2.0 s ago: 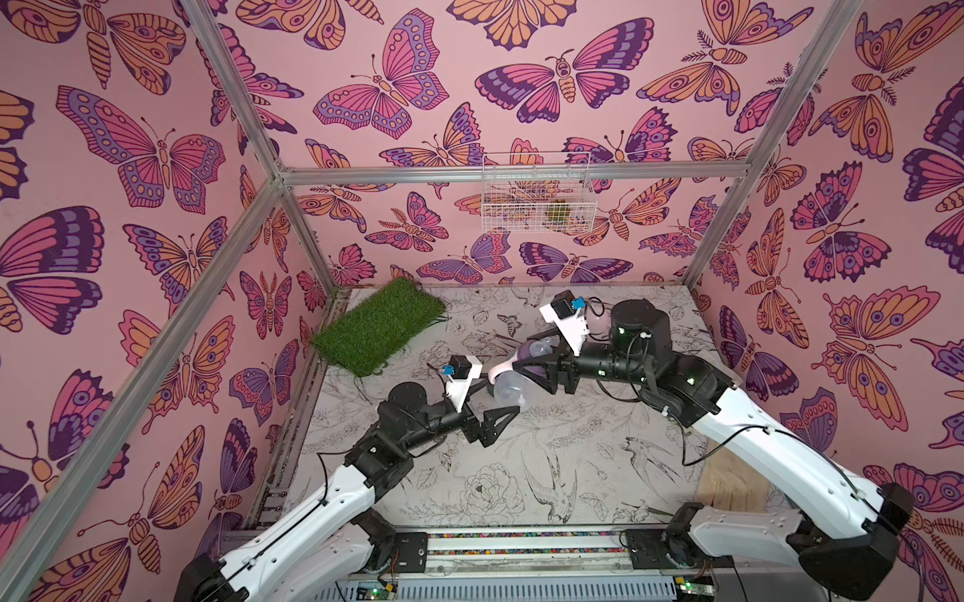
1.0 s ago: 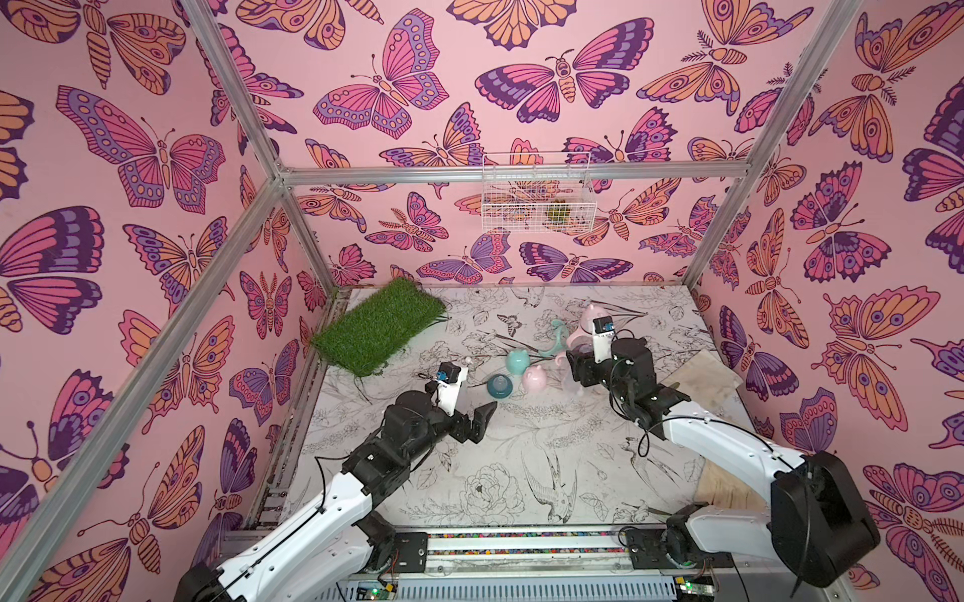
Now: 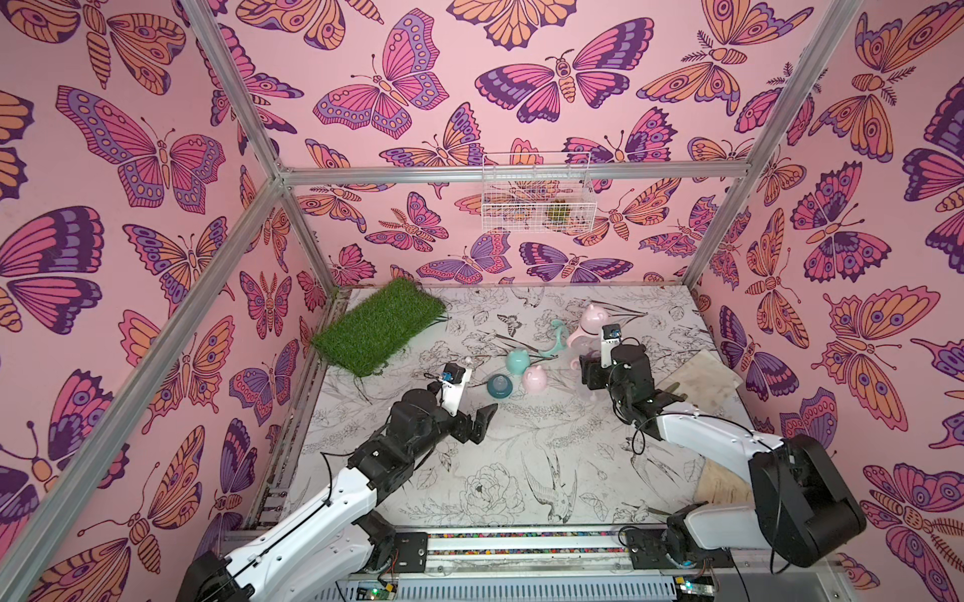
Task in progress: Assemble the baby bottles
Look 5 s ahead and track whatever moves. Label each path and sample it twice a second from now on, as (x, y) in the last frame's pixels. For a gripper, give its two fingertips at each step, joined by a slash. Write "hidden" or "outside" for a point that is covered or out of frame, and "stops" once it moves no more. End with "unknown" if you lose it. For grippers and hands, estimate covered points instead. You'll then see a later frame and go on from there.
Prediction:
robot's right gripper: (582, 358)/(607, 354) (582, 361)/(608, 358) (578, 360)/(611, 354) (550, 328)/(577, 317) (527, 371)/(552, 363) (521, 380)/(545, 371) (521, 383)/(545, 373) (523, 381)/(542, 373) (533, 355)/(554, 346) (578, 342)/(604, 333) (592, 354)/(617, 346)

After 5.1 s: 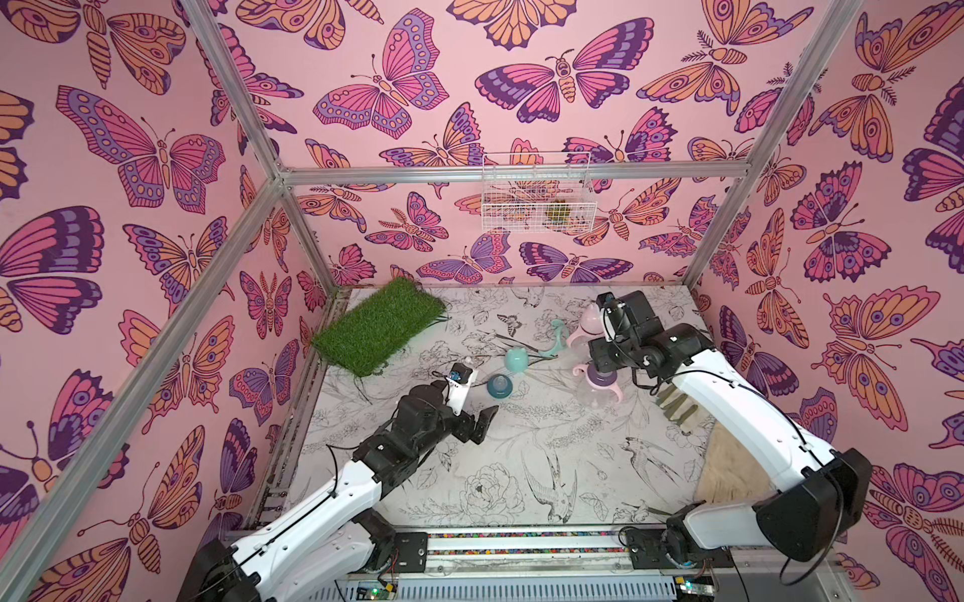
robot's left gripper: (462, 385)/(496, 407) (464, 386)/(497, 408) (465, 387)/(498, 409) (465, 387)/(498, 409) (465, 387)/(498, 410) (467, 388)/(500, 410) (486, 364)/(520, 386) (536, 324)/(572, 340) (576, 333)/(612, 350) (577, 336)/(612, 353) (575, 342)/(608, 358)
robot's right gripper: (593, 354)/(618, 347) (595, 361)/(620, 355) (592, 368)/(616, 363) (592, 368)/(618, 362) (593, 367)/(621, 362) (592, 368)/(619, 363) (596, 363)/(626, 359) (615, 338)/(637, 341) (610, 347)/(630, 350) (608, 350)/(626, 353) (608, 352)/(623, 355)

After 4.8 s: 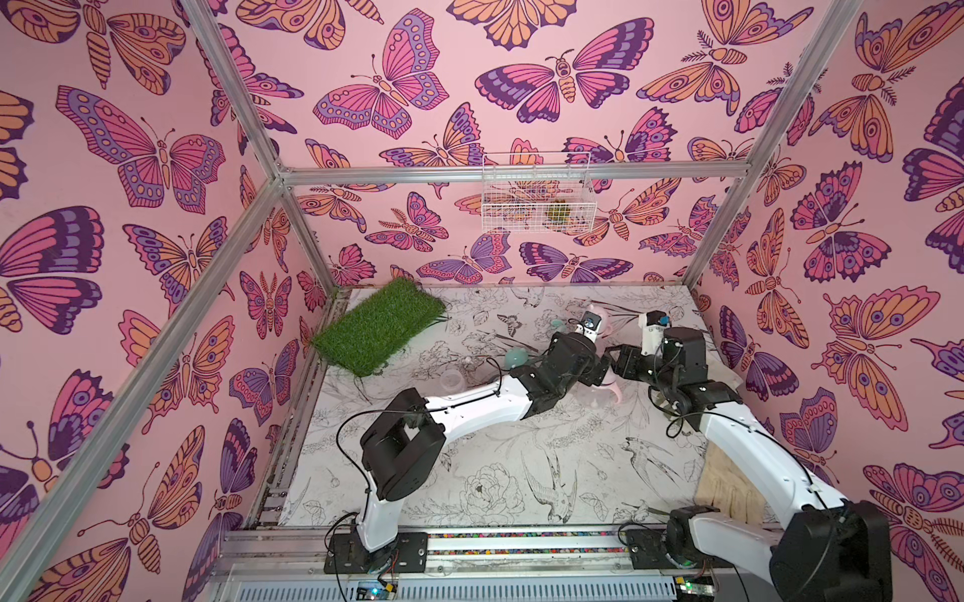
robot's left gripper: (576, 339)/(609, 356) (576, 344)/(608, 359) (577, 345)/(608, 357) (577, 351)/(605, 361) (553, 394)/(577, 407) (549, 380)/(582, 398) (537, 377)/(572, 396) (533, 371)/(568, 390) (468, 336)/(510, 350) (378, 368)/(420, 361) (367, 382)/(402, 365)
robot's right gripper: (607, 351)/(623, 354) (610, 353)/(624, 356) (608, 351)/(621, 354) (607, 352)/(619, 354) (606, 353)/(619, 355) (601, 355)/(619, 359) (602, 355)/(625, 358) (600, 335)/(627, 336) (556, 334)/(583, 328) (477, 375)/(499, 358) (442, 381)/(463, 359)

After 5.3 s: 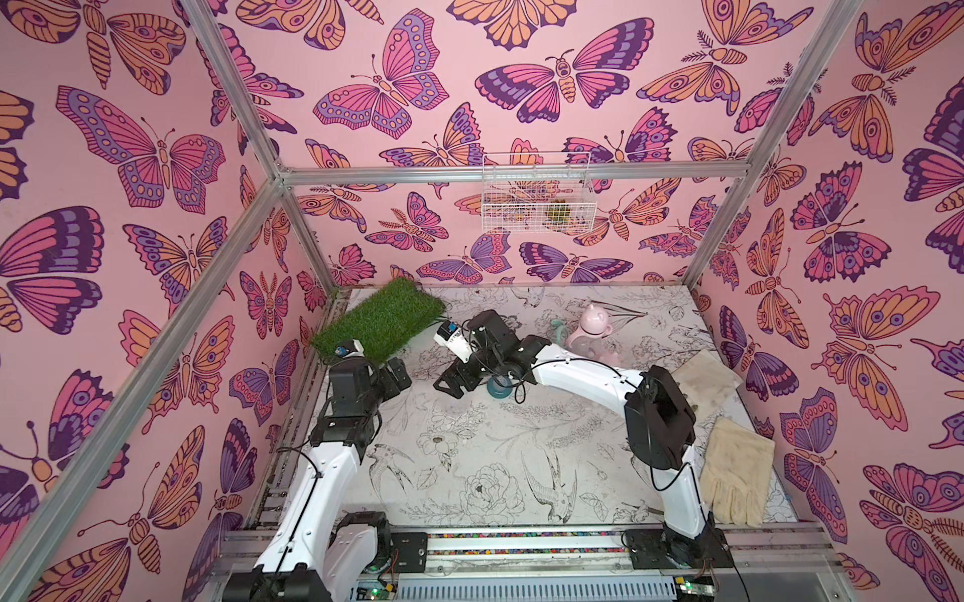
clear bottle body: (453, 385) (453, 385) (459, 382) (483, 358) (506, 359) (496, 375) (490, 374) (488, 372) (478, 361) (452, 352) (446, 352)
robot's left gripper: (366, 380)/(401, 363) (366, 381)/(401, 363) (370, 378)/(405, 362) (419, 358)/(449, 359) (471, 360)/(495, 390) (489, 363)/(507, 400) (496, 364)/(509, 402) (497, 367)/(507, 395) (484, 358)/(501, 385) (443, 354)/(471, 368) (436, 356)/(465, 369)
robot's right gripper: (435, 386)/(455, 363) (439, 394)/(458, 371) (445, 392)/(457, 378) (481, 336)/(499, 324) (502, 342)/(518, 329) (495, 365)/(508, 356) (487, 365)/(498, 354) (487, 365)/(498, 355) (488, 360)/(505, 344) (510, 341)/(533, 331) (528, 344)/(541, 345)

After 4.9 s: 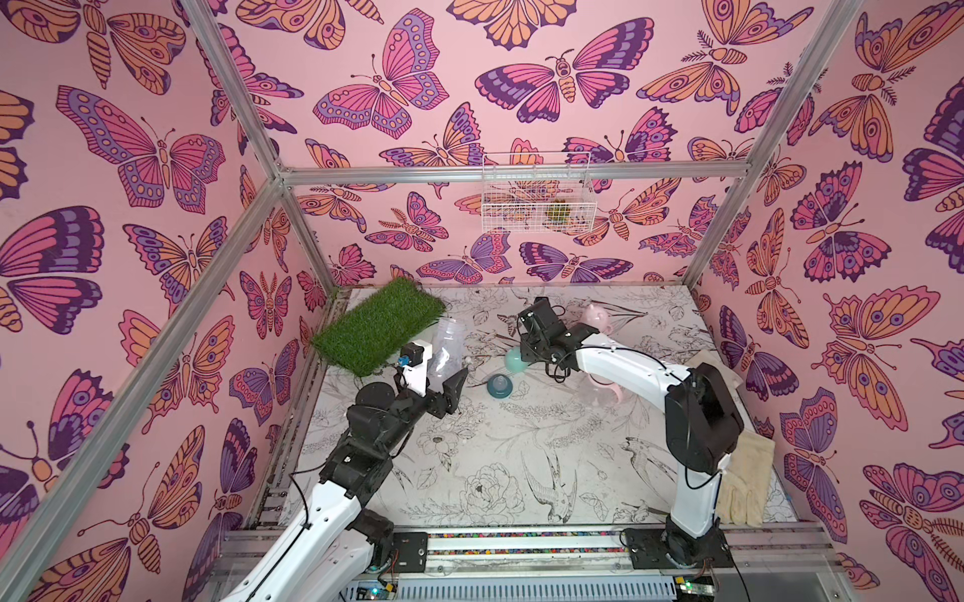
clear bottle body: (446, 352) (444, 354) (444, 354) (444, 354) (445, 354) (454, 358) (468, 364) (480, 367) (474, 362) (469, 358) (467, 358)
teal handle ring: hidden hidden hidden hidden hidden hidden (515, 300) (494, 312) (483, 321) (476, 329) (473, 334)
robot's left gripper: (436, 356)/(465, 369) (434, 356)/(464, 370) (435, 357)/(464, 371) (435, 357)/(464, 371) (435, 357)/(464, 371) (441, 361)/(469, 375) (467, 365)/(490, 385) (475, 368)/(497, 389) (465, 365)/(490, 383) stops
robot's right gripper: (527, 346)/(541, 346) (533, 346)/(546, 350) (546, 345)/(558, 351) (549, 353)/(555, 356) (544, 349)/(547, 350) (537, 320)/(539, 320) (536, 305)/(539, 304) (517, 320)/(520, 319) (509, 328)/(512, 326) (504, 335)/(507, 333) (503, 340)/(505, 338)

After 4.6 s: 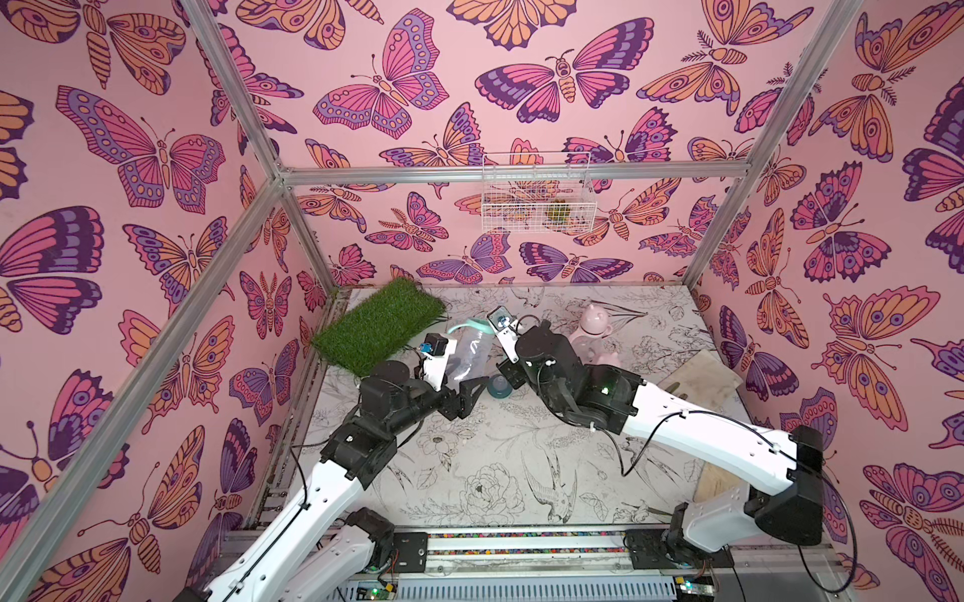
clear bottle body: (468, 358) (467, 358) (464, 358) (459, 354) (454, 352) (449, 359) (446, 363) (445, 363) (444, 363) (446, 366) (448, 373)
teal handle ring: (476, 330) (472, 334) (467, 337) (458, 337) (453, 341) (451, 347) (449, 349) (448, 350) (448, 351) (450, 354) (452, 360)
robot's left gripper: (461, 361)/(487, 378) (460, 361)/(486, 378) (457, 358)/(484, 374) (447, 347)/(476, 361) (445, 350)/(475, 367) (442, 352)/(471, 373) stops
robot's right gripper: (504, 336)/(507, 334) (501, 343)/(504, 340) (494, 349)/(497, 347) (471, 384)/(490, 363) (509, 358)/(541, 337) (503, 385)/(530, 373) (486, 384)/(514, 374) (487, 392)/(515, 383) (486, 394)/(513, 383) (491, 393)/(511, 384) (483, 367)/(505, 356)

